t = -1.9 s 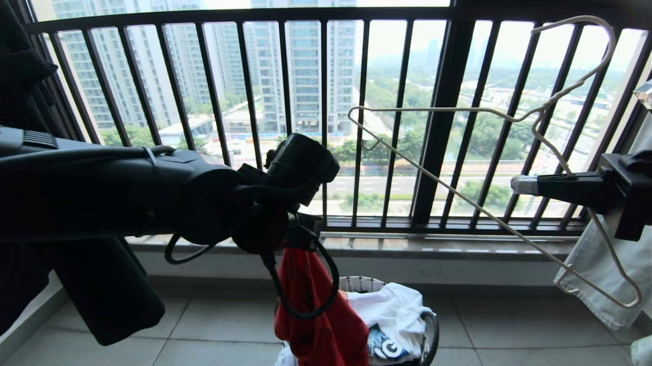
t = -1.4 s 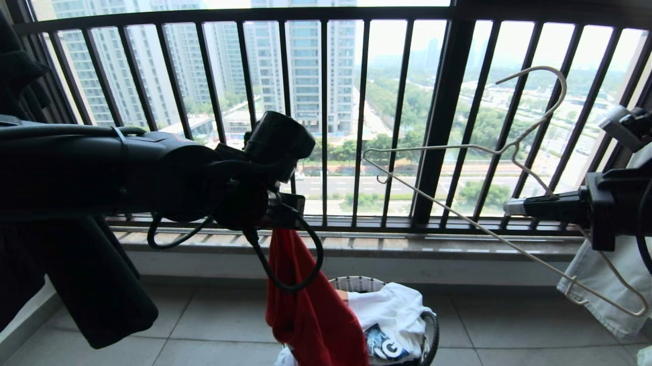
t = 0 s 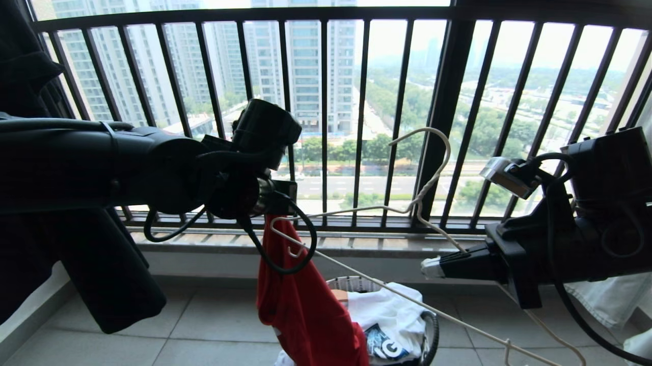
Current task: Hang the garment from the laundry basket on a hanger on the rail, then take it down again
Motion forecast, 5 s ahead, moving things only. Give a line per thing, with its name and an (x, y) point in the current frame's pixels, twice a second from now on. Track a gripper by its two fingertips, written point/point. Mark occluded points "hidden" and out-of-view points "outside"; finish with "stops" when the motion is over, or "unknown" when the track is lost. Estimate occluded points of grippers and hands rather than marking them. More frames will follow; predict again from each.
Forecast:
red T-shirt: (307, 300) (307, 300) (306, 299) (305, 300) (306, 302) (308, 302) (308, 297) (307, 293) (307, 288) (310, 284) (323, 278)
white wire hanger: (423, 254) (417, 246) (415, 244) (412, 243) (412, 252) (411, 261) (410, 272) (407, 273) (410, 267) (413, 262) (416, 253)
robot's left gripper: (272, 196)/(275, 196) (275, 194)/(278, 194) (275, 193)/(277, 193) (277, 195)/(279, 195) (283, 200)/(286, 200) (287, 202)/(290, 203) (287, 181)/(289, 182) (305, 187)/(307, 188) (321, 186)/(323, 187) (340, 192)/(342, 193) (369, 173)/(372, 174)
robot's right gripper: (424, 268)/(425, 266) (414, 257)/(415, 256) (412, 248)/(412, 247) (410, 247)/(411, 246) (403, 263)/(404, 262) (410, 267)/(411, 265) (410, 286)/(411, 283) (407, 296)/(408, 293) (410, 287)/(410, 284) (410, 282)/(410, 279) (421, 278)/(421, 275)

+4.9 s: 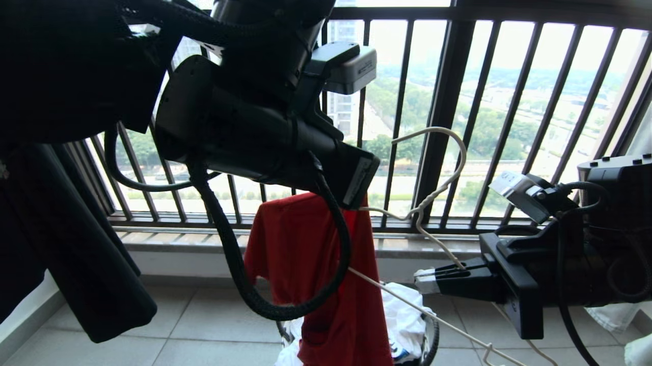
red T-shirt: (321, 279) (330, 275) (340, 274) (349, 274) (350, 277) (349, 277) (348, 276) (346, 275) (346, 288) (348, 296) (347, 293)
white wire hanger: (416, 255) (419, 246) (419, 243) (419, 242) (419, 242) (421, 240) (422, 239) (423, 241) (431, 263) (438, 274) (444, 269)
robot's left gripper: (363, 176)/(366, 177) (395, 172)/(399, 173) (435, 176)/(439, 177) (461, 183)/(465, 184) (453, 183)/(466, 187) (418, 176)/(487, 200) (350, 174)/(390, 193) (314, 162)/(316, 164) (331, 222)/(332, 225) (326, 217)/(343, 264) (352, 189)/(385, 252)
robot's right gripper: (418, 280)/(418, 278) (428, 269)/(427, 267) (431, 261)/(431, 259) (431, 262)/(431, 260) (431, 261)/(431, 259) (433, 260)/(433, 258) (435, 258)/(434, 256) (435, 262)/(435, 260) (443, 287)/(441, 284) (449, 302)/(448, 298) (456, 303)/(454, 299)

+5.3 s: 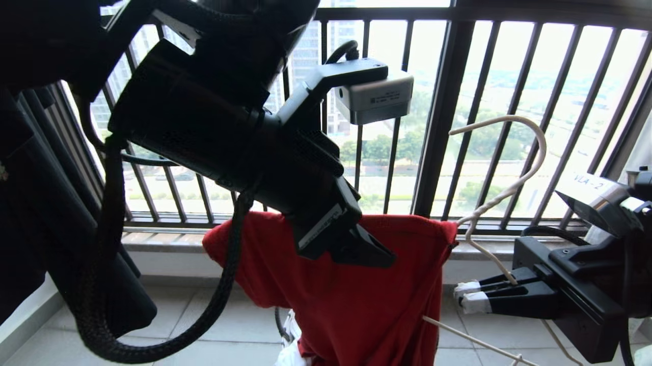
red T-shirt: (346, 291) (349, 287) (351, 284) (352, 283) (346, 287) (343, 286) (328, 280) (294, 263) (270, 245) (247, 230) (239, 224)
white wire hanger: (448, 264) (456, 257) (458, 254) (457, 252) (440, 256) (432, 248) (409, 227) (361, 192) (329, 158) (304, 134) (296, 127)
robot's left gripper: (362, 195)/(400, 259) (363, 199)/(402, 266) (363, 201)/(403, 269) (370, 213)/(392, 252) (378, 228)/(382, 236) (378, 227)/(382, 233) (366, 213)/(369, 218) (336, 189)/(339, 194) (305, 162)/(309, 167) (282, 133)/(286, 137) (275, 130)/(279, 133)
robot's right gripper: (461, 296)/(459, 292) (466, 290)/(464, 286) (467, 286)/(465, 282) (467, 283)/(466, 280) (468, 278)/(466, 275) (475, 288)/(461, 263) (492, 245)/(472, 215) (513, 191)/(491, 179) (498, 215)/(484, 206) (410, 262)/(410, 261) (377, 292)/(386, 277)

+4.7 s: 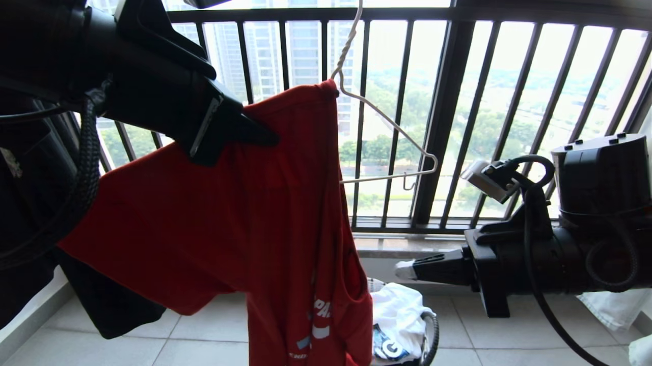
robot's left gripper: (276, 131)/(281, 135) (274, 129)/(278, 133) (272, 126)/(276, 130) (272, 125)/(276, 128) (272, 123)/(276, 127) stops
robot's right gripper: (398, 269)/(398, 269) (366, 292)/(381, 273) (347, 270)/(374, 252) (346, 249)/(379, 236) (355, 238)/(389, 227) (363, 237)/(394, 224) (361, 244)/(391, 229) (353, 252)/(384, 237) (345, 259)/(377, 243) (342, 253)/(375, 239) (333, 265)/(366, 248)

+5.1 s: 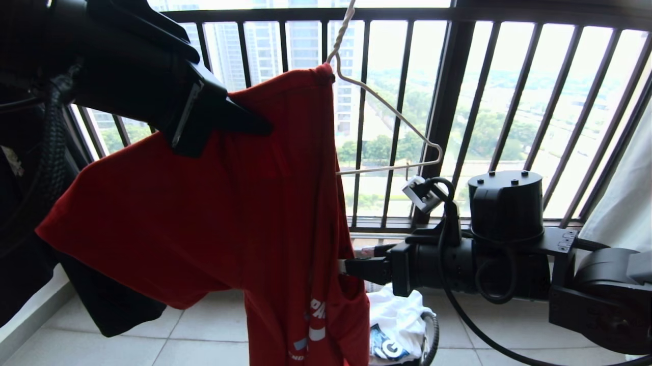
red T-shirt: (229, 219) (227, 217) (215, 218) (212, 224) (218, 231) (227, 236) (238, 245) (257, 254) (283, 262) (309, 268) (320, 274)
white wire hanger: (293, 117) (295, 115) (288, 113) (285, 119) (286, 132) (287, 140) (288, 153) (299, 169) (318, 185) (337, 196) (338, 204)
robot's left gripper: (269, 119)/(273, 123) (267, 118)/(272, 122) (260, 119)/(264, 123) (249, 119)/(253, 123) (249, 132)/(253, 137) (247, 138)/(251, 143) (250, 156)/(253, 161) (267, 179)/(271, 184) (292, 194)/(295, 198) (319, 199)/(323, 203) (312, 211)/(316, 215)
robot's right gripper: (335, 264)/(365, 249) (352, 249)/(353, 249) (374, 221)/(375, 221) (392, 203)/(393, 203) (408, 190)/(409, 190) (419, 191)/(420, 191) (426, 183)/(426, 183) (432, 175)/(432, 175) (436, 168)/(436, 168) (442, 161)/(442, 161) (446, 156)/(447, 156)

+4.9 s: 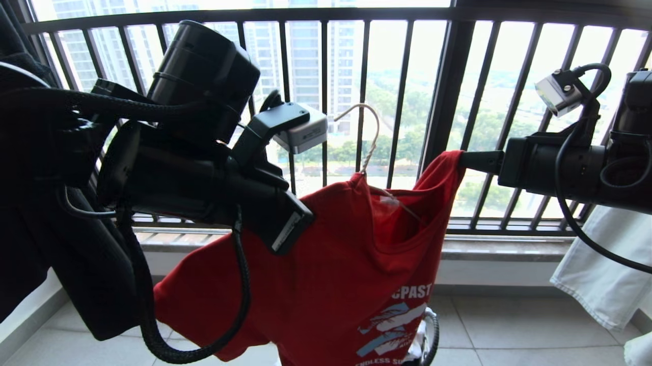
red T-shirt: (322, 274) (309, 271) (309, 273) (325, 281) (337, 286) (346, 291) (326, 294) (299, 288) (291, 282) (284, 275) (298, 281)
white wire hanger: (339, 205) (333, 199) (329, 202) (342, 215) (354, 225) (362, 235) (343, 238) (318, 228) (308, 216) (299, 204) (312, 217)
robot's left gripper: (313, 211)/(316, 215) (305, 204)/(309, 208) (303, 206)/(307, 209) (315, 216)/(319, 220) (324, 235)/(328, 239) (341, 232)/(345, 236) (318, 241)/(322, 245) (288, 230)/(292, 235) (275, 217)/(280, 221) (267, 204)/(272, 208) (279, 216)/(283, 220)
robot's right gripper: (446, 156)/(447, 156) (444, 162)/(444, 162) (438, 168)/(438, 169) (429, 177)/(430, 177) (429, 176)/(429, 176) (426, 180)/(426, 180) (425, 180)/(426, 180) (427, 180)/(428, 180) (431, 178)/(431, 178) (434, 184)/(434, 184) (436, 184)/(436, 183)

